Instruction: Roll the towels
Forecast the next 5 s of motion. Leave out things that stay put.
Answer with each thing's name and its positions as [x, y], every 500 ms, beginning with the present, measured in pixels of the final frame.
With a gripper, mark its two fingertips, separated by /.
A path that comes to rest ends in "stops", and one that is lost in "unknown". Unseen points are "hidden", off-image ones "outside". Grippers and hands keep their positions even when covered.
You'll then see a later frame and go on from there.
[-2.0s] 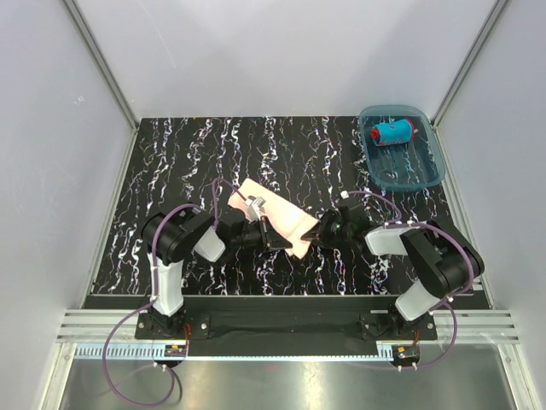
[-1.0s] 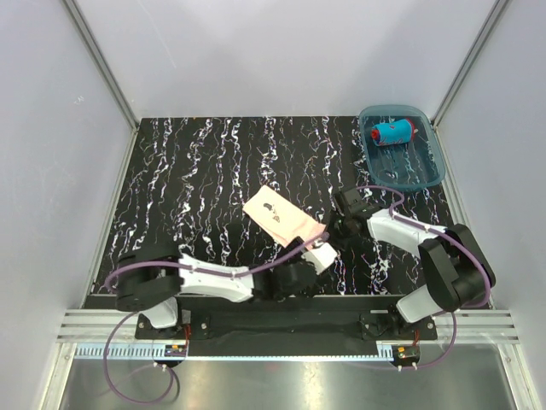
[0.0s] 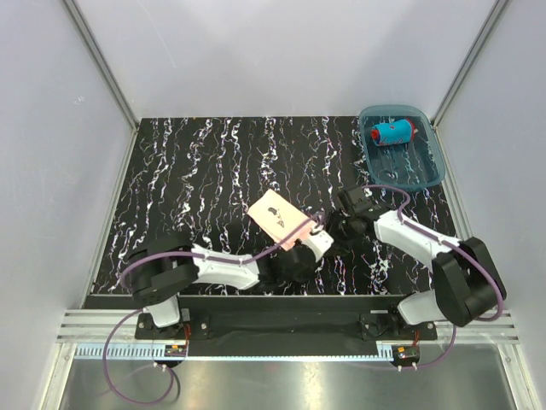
pink towel: [288, 225] [298, 230] [301, 234] [299, 234] [299, 235] [304, 238] [302, 238] [301, 238] [302, 241] [302, 242] [305, 246]
robot's left gripper: [308, 259]/[308, 259] [310, 253]/[311, 253] [312, 260]/[312, 260] [314, 257]/[314, 257] [313, 259]/[314, 259] [297, 253]/[313, 255] [303, 252]/[324, 276] [306, 254]/[325, 279] [314, 266]/[321, 275] [319, 271]/[319, 271] [317, 272]/[317, 272]
robot's right gripper: [313, 247]/[324, 253] [311, 228]/[334, 241] [315, 241]/[337, 255] [317, 249]/[336, 263] [317, 245]/[323, 249] [323, 247]/[325, 248] [326, 249]/[327, 250] [326, 252]/[327, 253] [325, 253]/[327, 253] [318, 249]/[335, 260] [317, 233]/[339, 248]

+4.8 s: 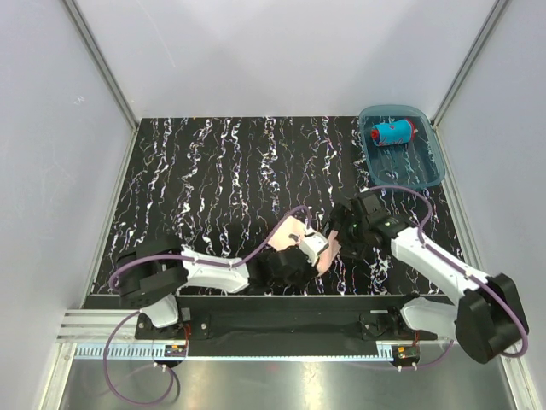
pink towel: [305, 245] [307, 249] [309, 249] [310, 250] stops
robot's left gripper: [317, 271]/[317, 272] [314, 271]/[315, 272] [316, 271]/[316, 271] [316, 274]/[316, 274] [304, 269]/[317, 272] [312, 260]/[334, 283] [320, 270]/[327, 279] [316, 270]/[316, 271] [311, 260]/[311, 260] [307, 264]/[307, 263] [308, 265]/[308, 265]
robot's right gripper: [317, 238]/[339, 252] [319, 237]/[339, 252] [318, 248]/[338, 262] [318, 253]/[328, 260] [323, 256]/[325, 257] [327, 255]/[329, 256] [329, 258]/[331, 259] [318, 247]/[340, 261] [316, 238]/[336, 253] [313, 247]/[331, 261] [315, 250]/[319, 252]

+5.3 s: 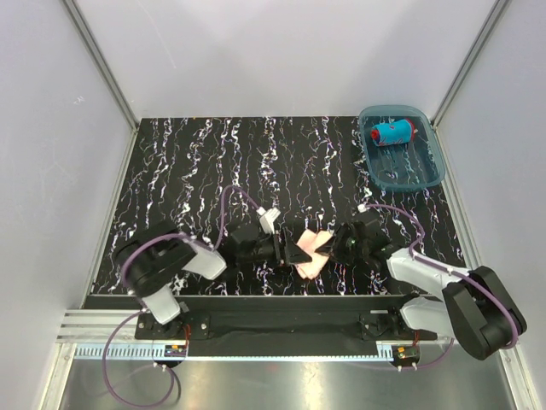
pink towel: [313, 253] [315, 252] [315, 253] [314, 254] [317, 255] [316, 254] [311, 253] [306, 251] [309, 235] [343, 187] [398, 143]
robot's left gripper: [302, 259]/[312, 258] [307, 255]/[328, 272] [307, 262]/[324, 280] [316, 273]/[317, 273] [315, 273]/[315, 273] [310, 267]/[310, 267] [304, 265]/[305, 265] [303, 263]/[303, 262] [301, 261]/[307, 253] [293, 244]/[298, 242] [274, 244]/[286, 248]
robot's right gripper: [317, 251]/[320, 254] [319, 252]/[322, 255] [319, 254]/[322, 256] [319, 254]/[322, 257] [311, 246]/[331, 261] [312, 245]/[332, 259] [309, 249]/[326, 262] [301, 249]/[309, 254] [303, 247]/[304, 247] [335, 185]/[335, 185] [403, 135]/[404, 136]

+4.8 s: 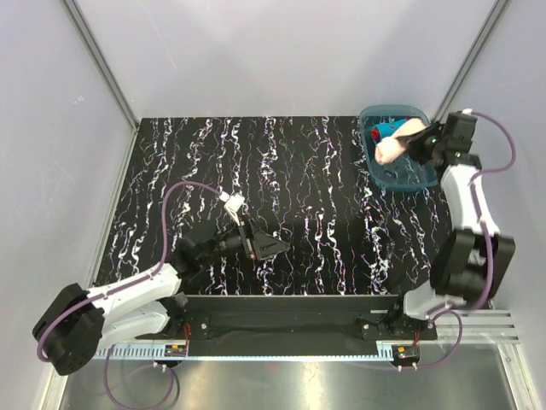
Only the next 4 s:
pink towel: [399, 141] [396, 148] [394, 161] [397, 164] [404, 167] stops
robot's left gripper: [278, 241]/[289, 245] [269, 251]/[282, 254] [269, 253]/[283, 255] [267, 251]/[281, 255] [265, 248]/[280, 252] [263, 241]/[280, 246] [210, 207]/[239, 207] [161, 216]/[191, 208] [149, 209]/[177, 201]
robot's right gripper: [397, 142]/[397, 143] [397, 149]/[397, 149] [392, 157]/[403, 177] [395, 151]/[409, 172] [406, 132]/[422, 154] [402, 156]/[421, 177] [394, 179]/[414, 199] [387, 182]/[405, 201] [385, 182]/[403, 200]

